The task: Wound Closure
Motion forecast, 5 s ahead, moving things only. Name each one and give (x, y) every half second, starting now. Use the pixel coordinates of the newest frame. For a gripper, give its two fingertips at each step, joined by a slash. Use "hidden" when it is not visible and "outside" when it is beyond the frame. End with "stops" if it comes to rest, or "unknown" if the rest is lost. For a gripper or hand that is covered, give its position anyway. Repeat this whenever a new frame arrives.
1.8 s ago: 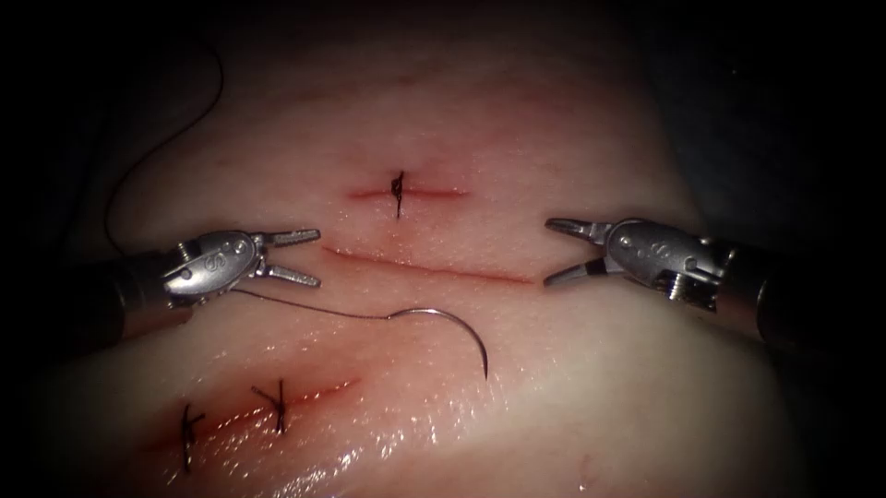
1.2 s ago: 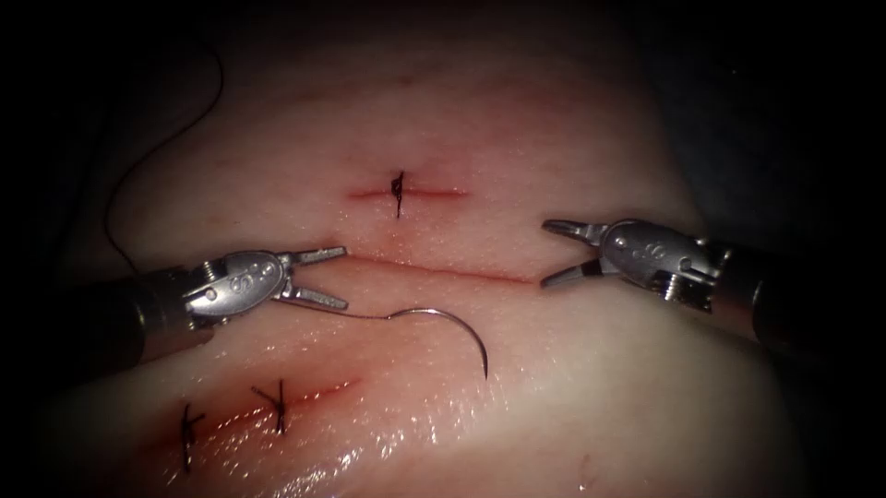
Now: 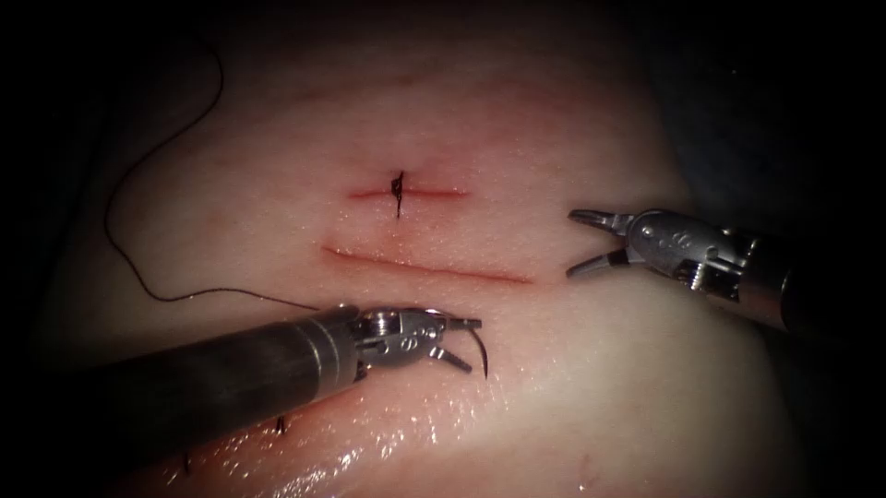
curved suture needle: (453, 326) (455, 329) (442, 331) (421, 325) (367, 297) (317, 285) (303, 280) (311, 278) (319, 277) (341, 265) (371, 216)
black suture thread: (145, 214) (145, 214) (160, 213) (168, 210) (151, 201) (130, 199) (123, 199) (125, 201) (129, 202) (142, 193) (187, 130)
left gripper: (482, 324)/(471, 371) (497, 332)/(486, 378) (489, 342)/(481, 370) (474, 343)/(468, 357) (429, 315)/(424, 325) (386, 304)/(382, 312) (374, 299)/(371, 306) (384, 297)/(381, 303) (393, 295)/(390, 301) (399, 278)/(376, 319) (396, 273)/(399, 317)
right gripper: (569, 214)/(566, 274) (569, 214)/(566, 274) (558, 218)/(555, 278) (533, 220)/(530, 279) (454, 210)/(450, 270) (389, 194)/(391, 251) (345, 204)/(351, 255) (317, 231)/(323, 275) (293, 256)/(299, 286) (308, 253)/(310, 268) (335, 201)/(334, 215)

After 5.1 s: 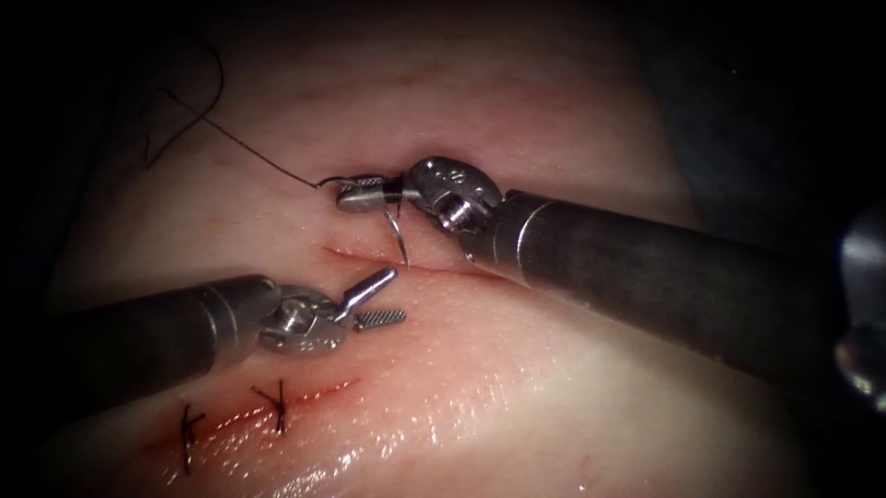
curved suture needle: (377, 205) (397, 203) (392, 209) (397, 216) (389, 219) (390, 234) stops
black suture thread: (198, 115) (220, 89) (222, 87) (244, 72) (255, 60) (267, 69) (270, 70) (271, 70) (273, 71) (274, 72) (278, 77)
left gripper: (395, 273)/(406, 315) (388, 246)/(410, 289) (406, 244)/(419, 269) (417, 249)/(422, 262) (405, 256)/(408, 265) (405, 275)/(405, 284) (406, 276)/(406, 286) (408, 277)/(408, 287) (411, 279)/(411, 289) (414, 281)/(414, 290) (397, 273)/(399, 287)
right gripper: (341, 188)/(339, 202) (367, 187)/(364, 199) (363, 194)/(360, 206) (367, 196)/(359, 216) (372, 185)/(364, 213) (377, 185)/(370, 215) (375, 206)/(372, 236) (374, 211)/(372, 235) (374, 210)/(372, 227) (374, 209)/(371, 220) (370, 205)/(368, 218)

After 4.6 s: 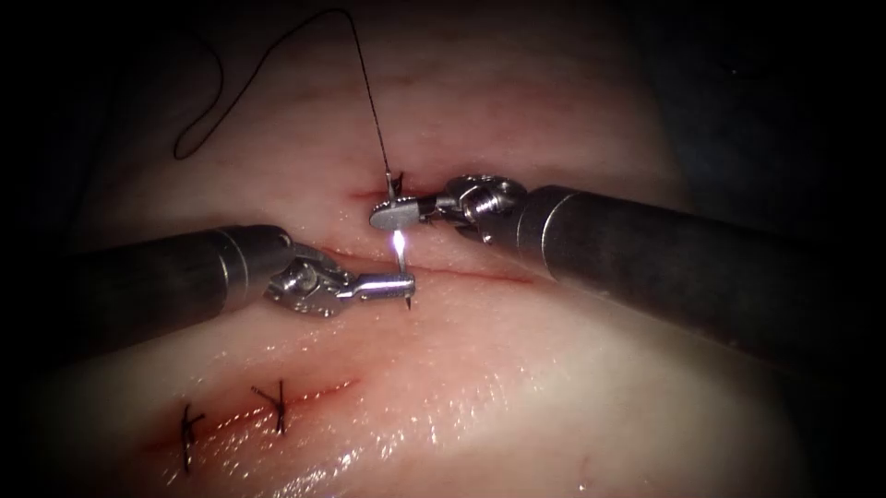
curved suture needle: (399, 237) (394, 237) (389, 238) (383, 234) (381, 210) (372, 201) (376, 188) (373, 185) (367, 188) (364, 197) (362, 215)
black suture thread: (274, 72) (279, 79) (283, 86) (289, 93) (285, 75) (283, 74) (275, 95) (265, 110) (258, 122) (253, 134) (244, 154)
left gripper: (414, 281)/(414, 290) (393, 272)/(395, 286) (371, 262)/(376, 282) (365, 273)/(370, 291) (365, 288)/(368, 302) (368, 292)/(369, 304) (369, 296)/(371, 309) (368, 301)/(370, 312) (367, 304)/(370, 315) stops
right gripper: (374, 209)/(371, 220) (369, 204)/(368, 218) (365, 200)/(364, 215) (362, 193)/(361, 210) (366, 164)/(361, 178) (360, 158)/(355, 172) (369, 153)/(362, 168) (366, 158)/(359, 174) (361, 164)/(354, 181) (356, 169)/(350, 187) (351, 182)/(345, 198)

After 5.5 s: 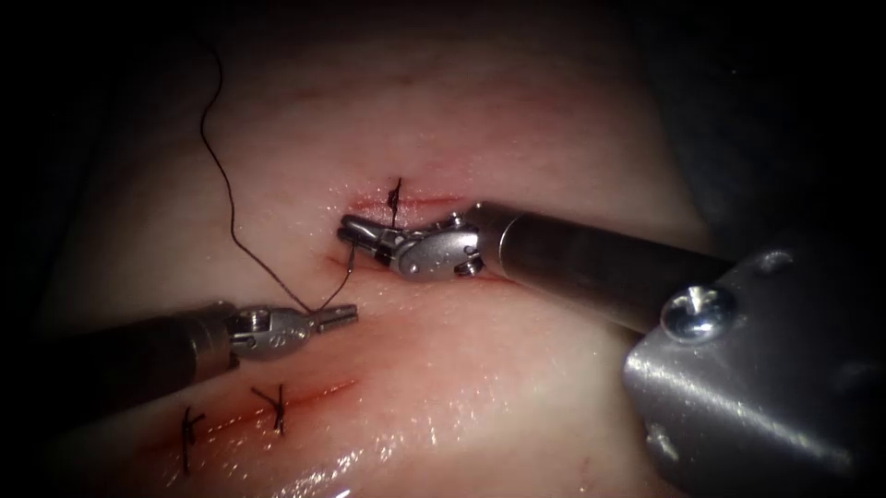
curved suture needle: (353, 245) (353, 254) (356, 261) (361, 258) (366, 242) (367, 236) (368, 230) (364, 250) (360, 257) (358, 250) (362, 244)
black suture thread: (233, 201) (233, 207) (234, 211) (238, 202) (244, 167) (256, 130) (269, 93) (265, 92) (255, 96) (251, 93) (270, 90)
right gripper: (345, 219)/(341, 231) (344, 228)/(340, 242) (349, 238)/(343, 251) (352, 234)/(346, 248) (352, 213)/(346, 228) (353, 202)/(347, 215) (354, 192)/(348, 202) (351, 217)/(345, 227) (349, 225)/(334, 241) (350, 203)/(336, 227) (354, 201)/(345, 217)

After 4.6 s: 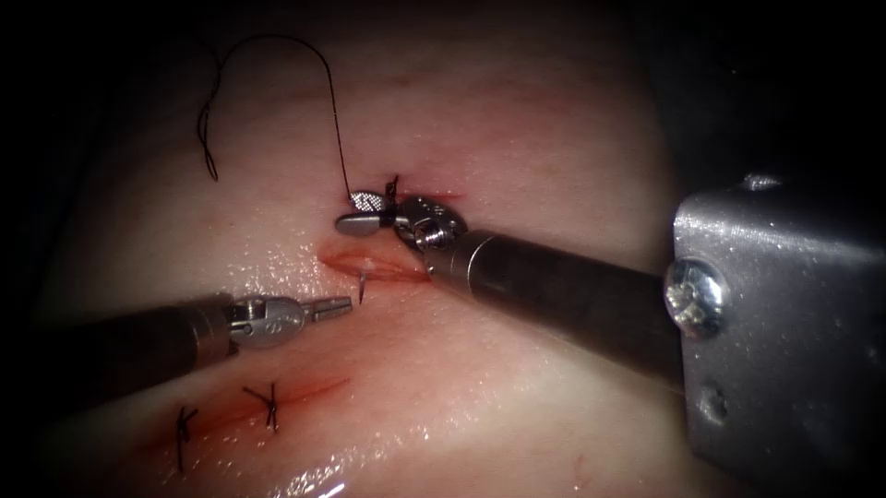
curved suture needle: (357, 249) (363, 243) (365, 244) (364, 254) (367, 259) (368, 253) (368, 250) (367, 257) (369, 288) (366, 294) (361, 245)
black suture thread: (251, 93) (273, 89) (287, 90) (281, 93) (266, 87) (265, 93) (264, 103) (271, 112) (278, 126) (281, 137) (281, 138)
left gripper: (350, 299)/(352, 310) (350, 300)/(352, 311) (350, 300)/(353, 311) (352, 293)/(355, 310) (359, 275)/(363, 308) (373, 270)/(377, 294) (378, 272)/(380, 284) (373, 280)/(373, 295) (370, 299)/(368, 312) (367, 300)/(364, 315) (363, 256)/(361, 273)
right gripper: (350, 199)/(336, 224) (355, 201)/(346, 216) (356, 207)/(350, 216) (365, 212)/(360, 223) (401, 201)/(396, 219) (408, 204)/(401, 219) (409, 206)/(403, 219) (408, 198)/(403, 213) (401, 203)/(399, 213) (407, 224)/(403, 234) (413, 223)/(408, 233)

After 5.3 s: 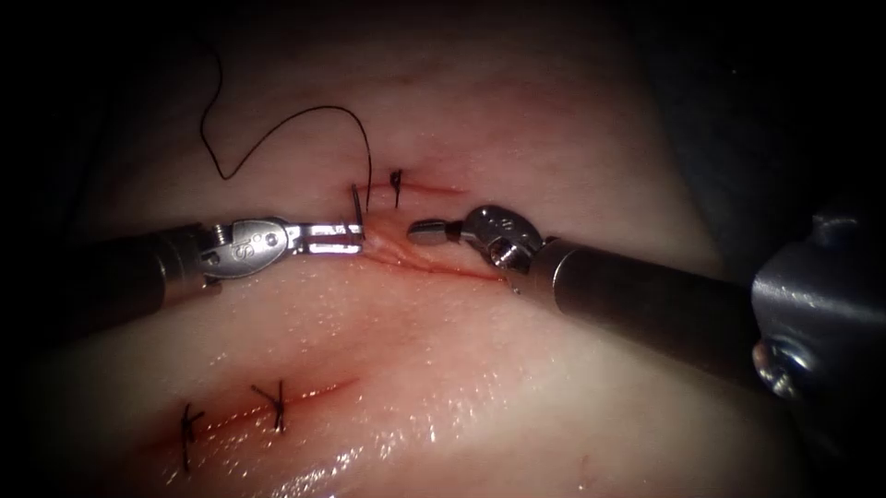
curved suture needle: (360, 221) (350, 181) (355, 213) (359, 245) (363, 258) (366, 260) (369, 262) (373, 266) (384, 267) (395, 246) (392, 247)
black suture thread: (281, 141) (277, 169) (271, 178) (265, 187) (263, 191) (263, 191) (263, 191) (264, 191) (270, 191) stops
left gripper: (363, 230)/(361, 248) (357, 192)/(357, 210) (368, 234)/(367, 250) (379, 275)/(377, 290) (386, 293)/(383, 306) (390, 295)/(387, 307) (394, 297)/(390, 308) (397, 295)/(390, 313) (391, 281)/(375, 323) (369, 284)/(366, 301) (367, 273)/(362, 285)
right gripper: (413, 224)/(408, 234) (411, 232)/(407, 242) (410, 228)/(406, 244) (409, 223)/(405, 247) (397, 225)/(394, 250) (379, 232)/(376, 254) (360, 238)/(359, 257) (355, 244)/(354, 261) (367, 247)/(365, 257) (380, 223)/(378, 233) (378, 217)/(376, 230)

